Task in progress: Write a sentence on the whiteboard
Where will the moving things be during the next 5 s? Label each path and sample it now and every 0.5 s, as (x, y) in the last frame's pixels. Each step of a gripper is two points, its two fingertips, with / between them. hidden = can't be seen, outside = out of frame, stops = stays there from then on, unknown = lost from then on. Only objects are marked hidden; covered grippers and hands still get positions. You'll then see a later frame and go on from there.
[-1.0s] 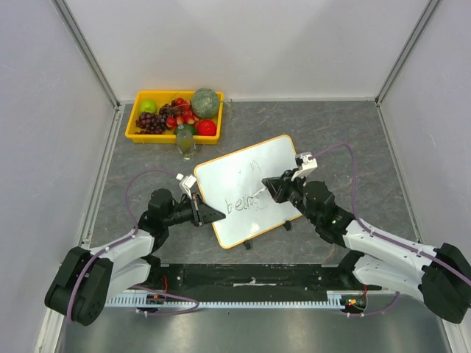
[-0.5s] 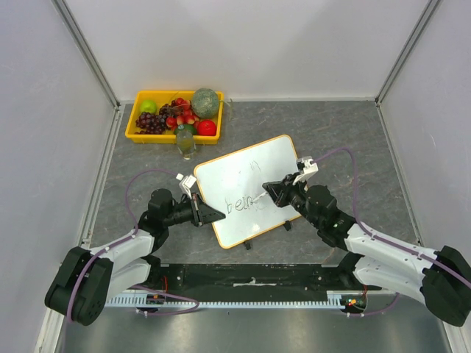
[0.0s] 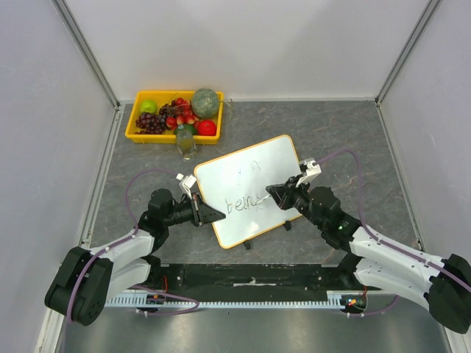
white marker pen: (271, 195) (272, 185) (269, 186) (269, 189) (270, 189) (273, 187) (274, 189) (273, 196) (271, 205) (269, 207) (273, 203)
robot's left gripper: (224, 215)/(224, 215) (224, 215)/(224, 215) (223, 215)/(223, 215) (224, 215)/(224, 215) (224, 215)/(224, 215) (224, 215)/(224, 215) (224, 215)/(224, 215) (224, 215)/(224, 215) (224, 215)/(224, 215) (224, 215)/(224, 215) (215, 218)/(221, 219)
robot's right gripper: (269, 186)/(270, 186) (272, 176)/(273, 176) (268, 177)/(270, 176) (268, 180)/(269, 180) (269, 181)/(271, 180) (272, 176)/(274, 175) (273, 181)/(275, 180) (273, 187)/(274, 186) (269, 195)/(270, 194) (267, 195)/(268, 195) (272, 188)/(274, 187)

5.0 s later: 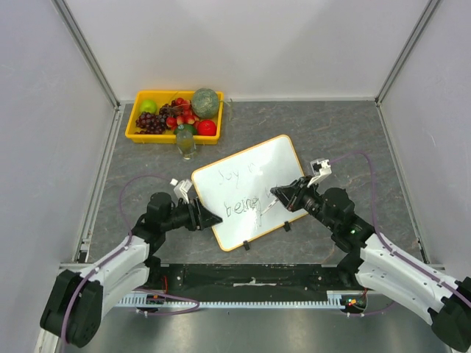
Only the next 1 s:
white marker pen: (274, 202) (287, 224) (296, 240)
robot's left gripper: (213, 218)/(221, 219) (199, 208)/(214, 208) (197, 184)/(212, 185)
robot's right gripper: (273, 189)/(274, 188) (285, 211)/(287, 211) (293, 228)/(298, 228)

